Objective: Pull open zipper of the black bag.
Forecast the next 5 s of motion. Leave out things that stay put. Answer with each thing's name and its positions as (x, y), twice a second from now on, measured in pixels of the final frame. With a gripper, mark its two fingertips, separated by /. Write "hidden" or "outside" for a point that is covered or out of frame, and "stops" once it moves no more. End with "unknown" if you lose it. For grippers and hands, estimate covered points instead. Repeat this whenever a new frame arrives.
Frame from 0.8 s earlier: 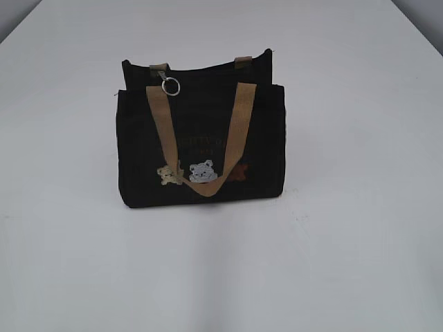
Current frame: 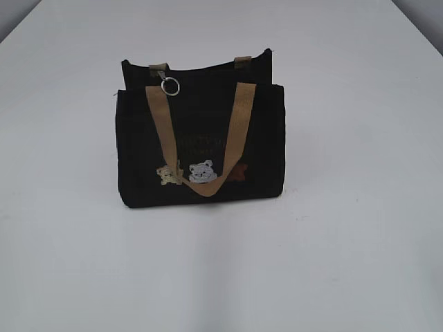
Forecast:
black tote bag with tan handles: (201, 133) (201, 133) (201, 133) (204, 134) (209, 136) (206, 135) (190, 132) (189, 132) stops
robot's left gripper: outside outside (76, 144)/(94, 160) (110, 136)/(122, 157) (157, 139)/(158, 142) (148, 137)/(150, 140) (130, 128)/(131, 130) (130, 128)/(132, 130) (130, 127)/(132, 130) (131, 128)/(132, 130) (103, 120)/(119, 129)
robot's right gripper: outside outside outside outside (388, 146)/(411, 134) (187, 45)/(205, 43) (157, 65)/(174, 58) (150, 79)/(157, 65) (156, 81)/(156, 81) (257, 73)/(257, 73) (262, 87)/(281, 84)

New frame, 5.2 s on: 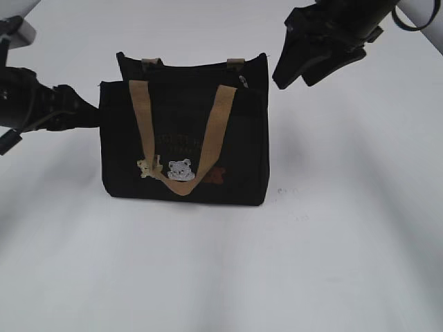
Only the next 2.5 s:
robot's left gripper: (79, 117)/(101, 118) (16, 138)/(39, 133) outside outside stops
robot's right gripper: (276, 83)/(301, 82) (402, 147)/(437, 139) outside outside stops

